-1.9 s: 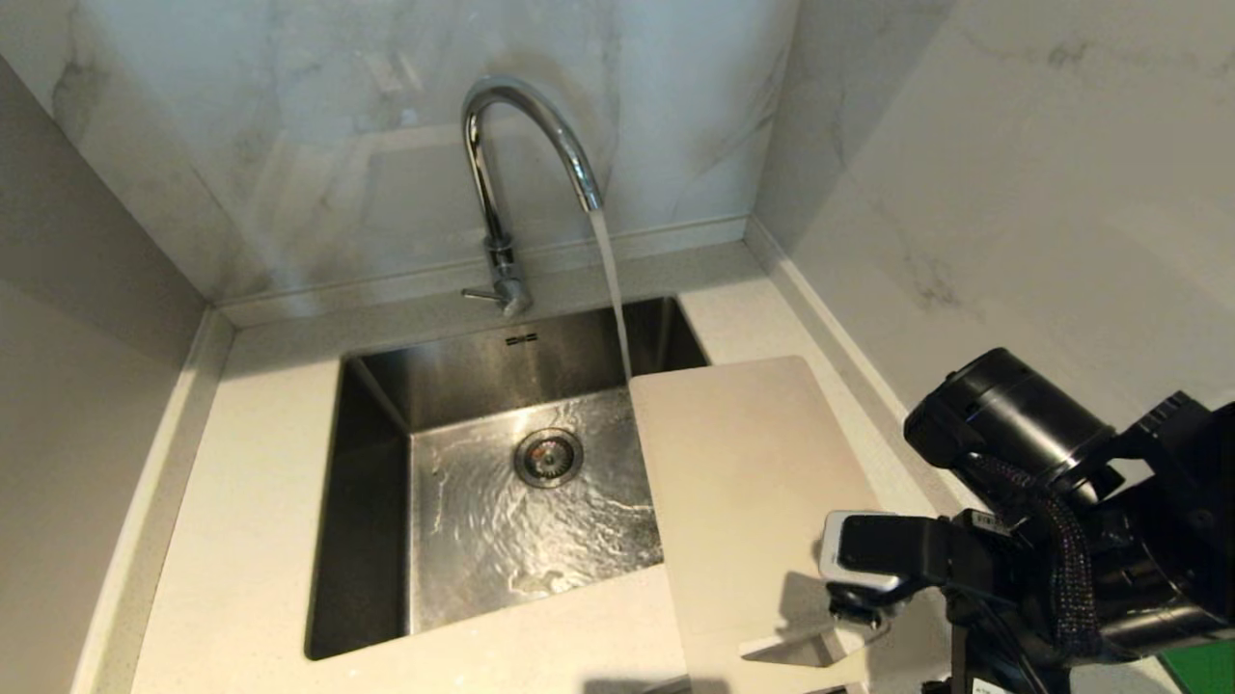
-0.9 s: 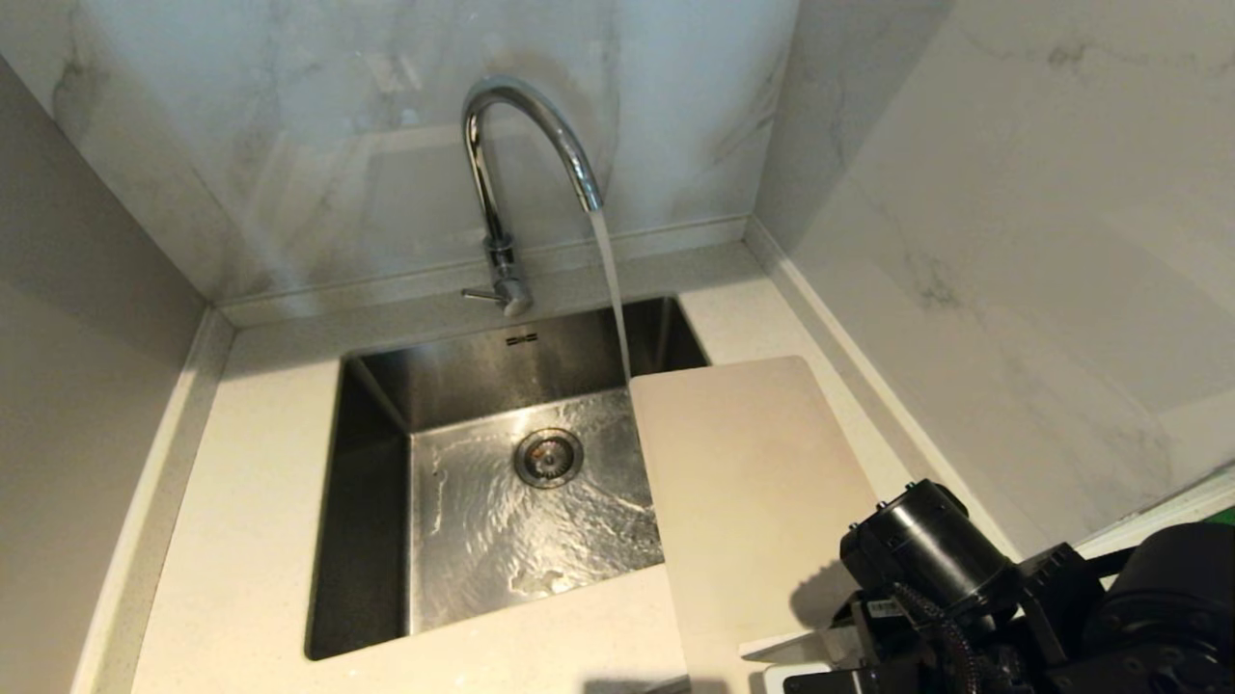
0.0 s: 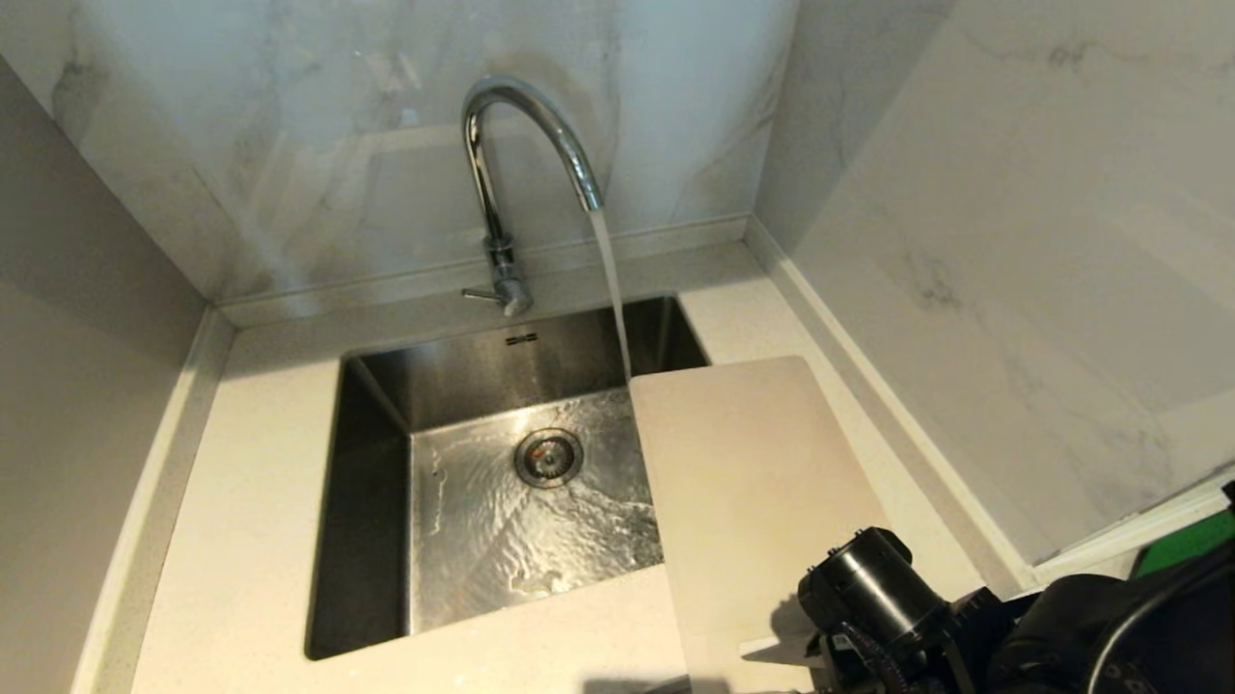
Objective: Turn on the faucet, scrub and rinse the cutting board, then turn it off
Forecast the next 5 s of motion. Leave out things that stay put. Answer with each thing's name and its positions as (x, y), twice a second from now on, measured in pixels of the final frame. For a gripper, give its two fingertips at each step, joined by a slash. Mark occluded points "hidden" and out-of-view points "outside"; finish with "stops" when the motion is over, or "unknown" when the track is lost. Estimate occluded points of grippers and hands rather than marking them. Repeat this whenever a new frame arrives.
robot's right gripper: outside/(820, 657) outside/(820, 658) outside/(823, 663) outside/(823, 668) outside/(821, 682) outside/(809, 682) outside/(798, 674) stops

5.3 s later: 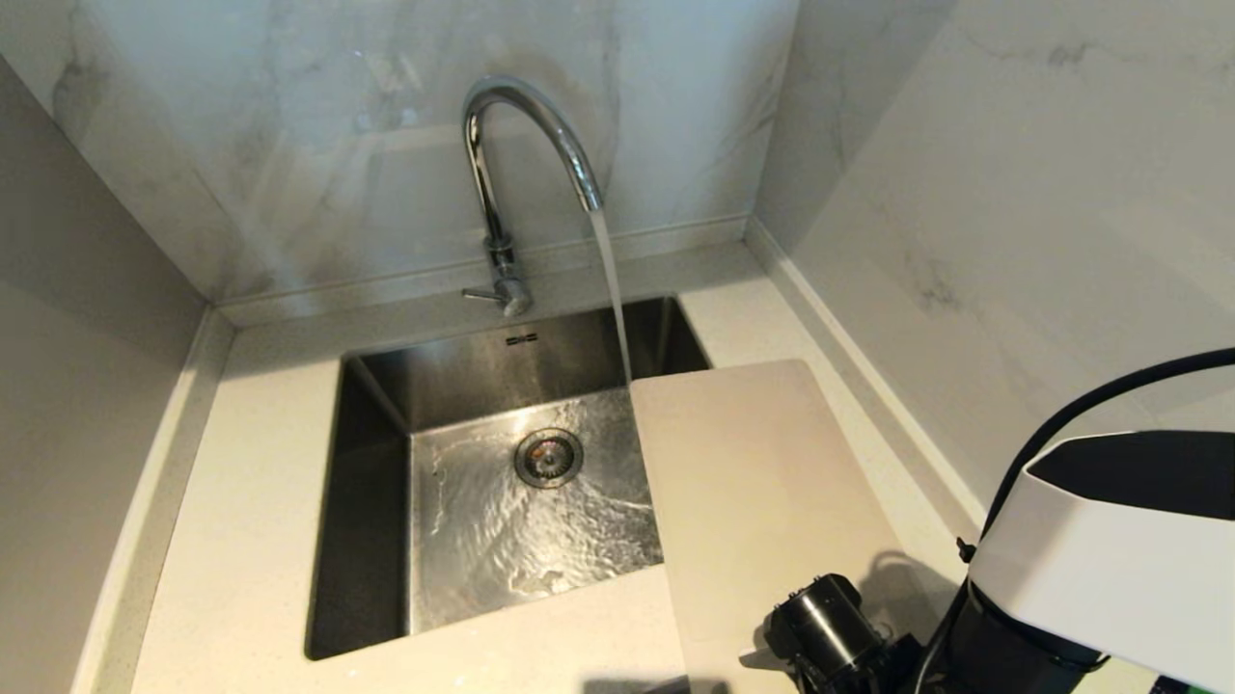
beige cutting board: (770, 534) (771, 537) (778, 545) (791, 550) (810, 547) (834, 545) (855, 541) (867, 521) (864, 484) (843, 476) (788, 492)
robot's right gripper: outside/(804, 671) outside/(807, 679) outside outside outside/(847, 680) (877, 656)/(872, 637) (905, 607)/(899, 591) (931, 525)/(923, 513) (958, 497)/(950, 484) (926, 498)/(918, 485) (895, 507)/(886, 497)

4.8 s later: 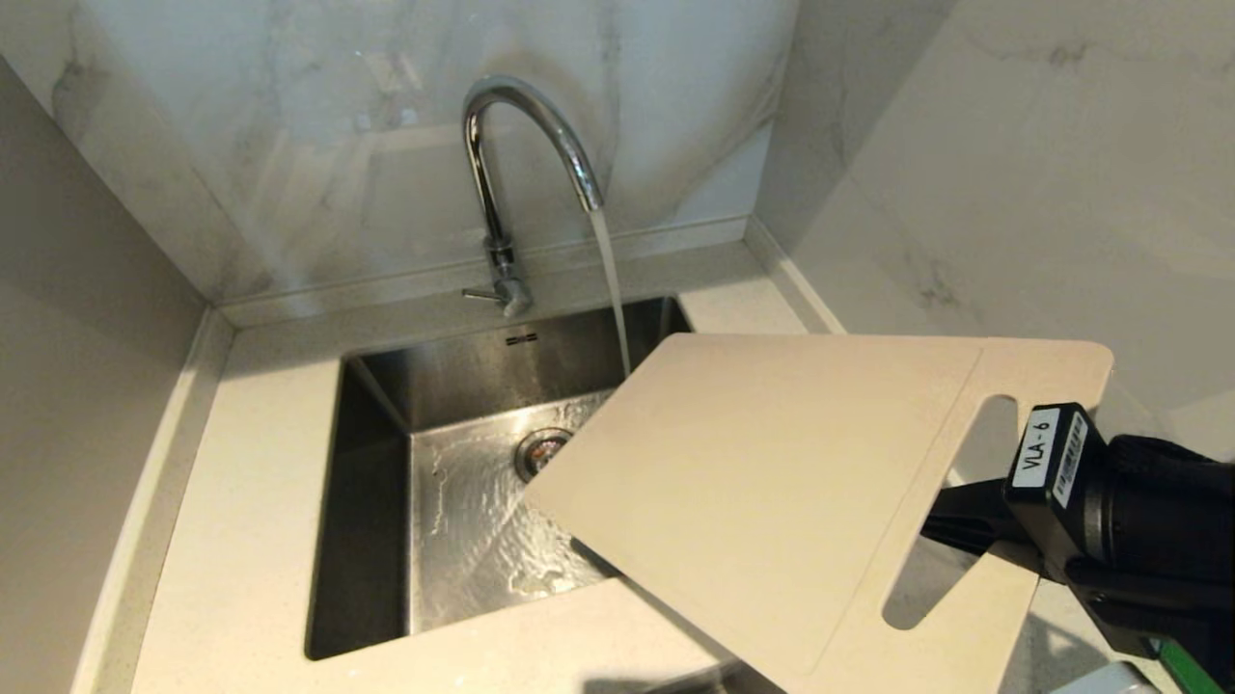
beige cutting board: (818, 492) (742, 490) (670, 463) (647, 457) (624, 452) (593, 471) (565, 482) (550, 469) (538, 465) (544, 455) (561, 436)
robot's right gripper: (914, 519)/(905, 508) (849, 491)/(839, 482) (778, 450)/(769, 444) (752, 446)/(743, 441) (730, 427)/(721, 423) (683, 449)/(673, 445) (662, 455)/(653, 452) (639, 424)/(630, 421) (629, 432)/(620, 429) (640, 430)/(632, 426) (661, 419)/(654, 416)

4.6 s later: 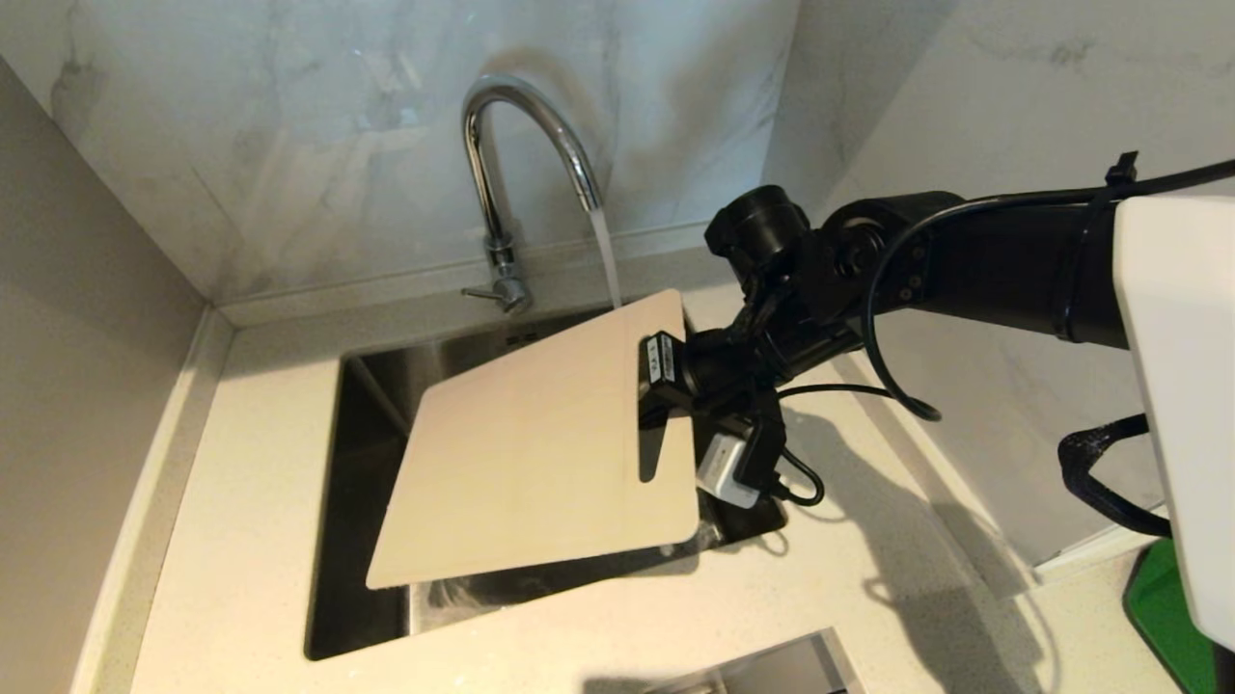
beige cutting board: (546, 453) (564, 432) (583, 411) (585, 411) (582, 413) (585, 412) (588, 401) (587, 402) (578, 401) (572, 404) (567, 407)
robot's right gripper: (641, 424)/(633, 421) (664, 418)/(657, 415) (673, 398)/(667, 395) (670, 393)/(663, 389) (665, 400)/(659, 396) (667, 401)/(661, 397) (668, 391)/(663, 387) (667, 392)/(662, 389) (662, 389)/(657, 386) (648, 383)/(643, 380) (643, 387)/(638, 384)

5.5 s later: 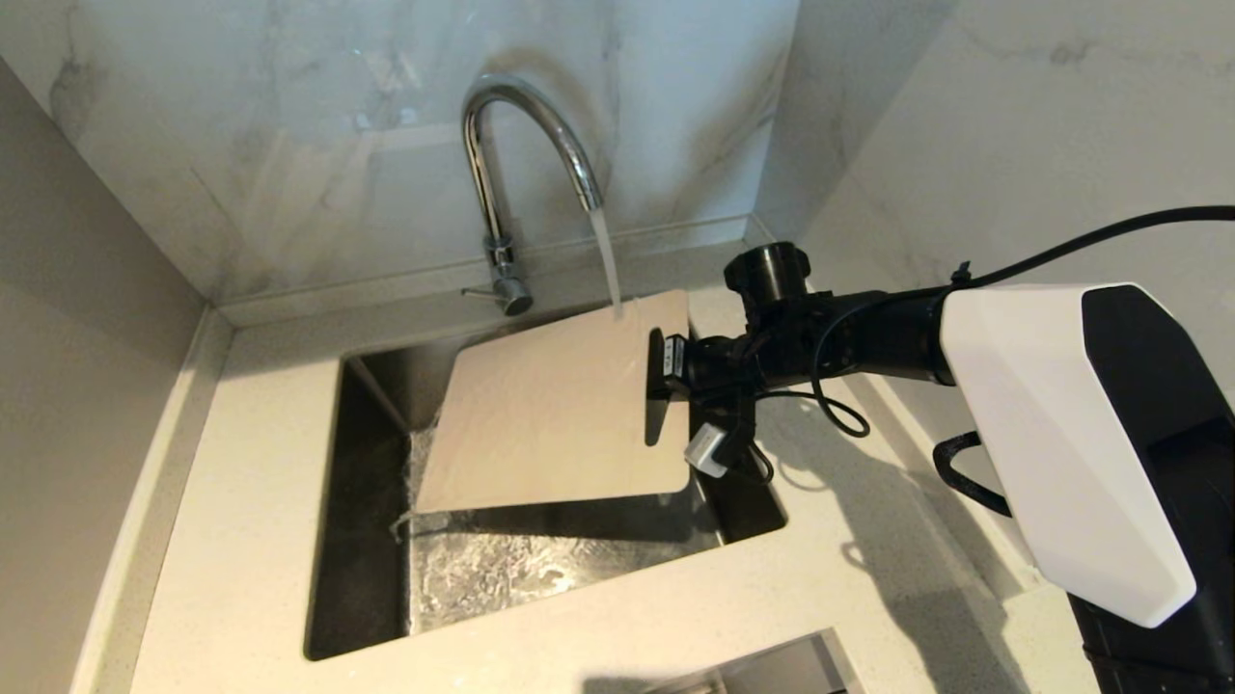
beige cutting board: (563, 411) (570, 428) (576, 445) (582, 461) (589, 470) (590, 463) (587, 456) (587, 450) (581, 449) (574, 462) (556, 490)
yellow and green sponge: hidden hidden hidden hidden hidden hidden hidden hidden hidden (41, 268) (255, 279)
robot's left gripper: outside outside outside outside outside outside outside outside outside (34, 258)/(37, 257) (256, 286)/(258, 284)
robot's right gripper: (644, 393)/(639, 390) (644, 397)/(639, 394) (652, 421)/(646, 418) (672, 433)/(666, 430) (688, 441)/(682, 438) (691, 439)/(685, 436) (689, 433)/(684, 430) (688, 427)/(682, 424) (687, 428)/(681, 424) (678, 435)/(672, 432) (671, 453)/(665, 450)

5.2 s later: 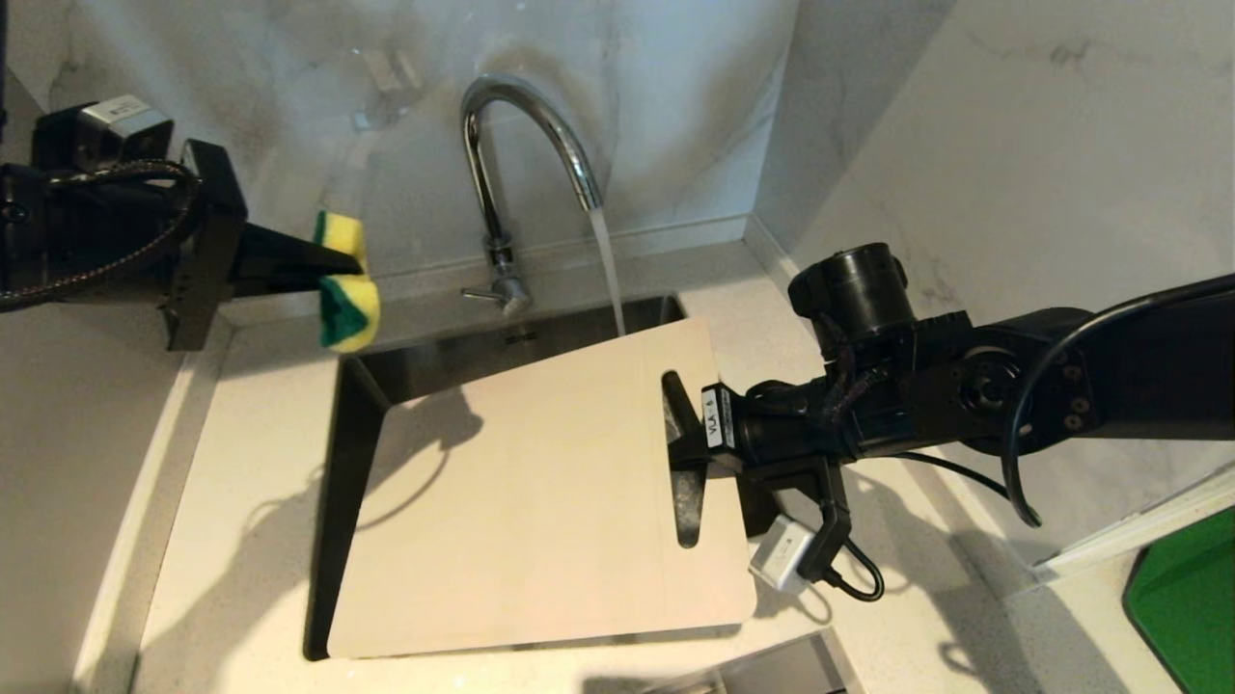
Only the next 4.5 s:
beige cutting board: (548, 501) (530, 523) (528, 524) (531, 523) (544, 522) (561, 522) (567, 520) (564, 512) (554, 504) (542, 503)
yellow and green sponge: (347, 283) (498, 332) (529, 373) (539, 402) (535, 425) (507, 448) (460, 469) (419, 484) (381, 479) (401, 420)
robot's left gripper: (347, 280)/(348, 277) (499, 320)/(501, 317) (526, 368)/(528, 366) (536, 392)/(538, 390) (532, 422)/(534, 421) (504, 443)/(505, 442) (450, 465)/(451, 464) (411, 479)/(413, 478) (374, 477)/(376, 475) (394, 423)/(396, 421)
robot's right gripper: (663, 462)/(657, 459) (644, 480)/(637, 477) (645, 479)/(638, 477) (646, 479)/(639, 476) (651, 476)/(644, 474) (652, 475)/(646, 472) (652, 472)/(646, 470) (655, 467)/(649, 464) stops

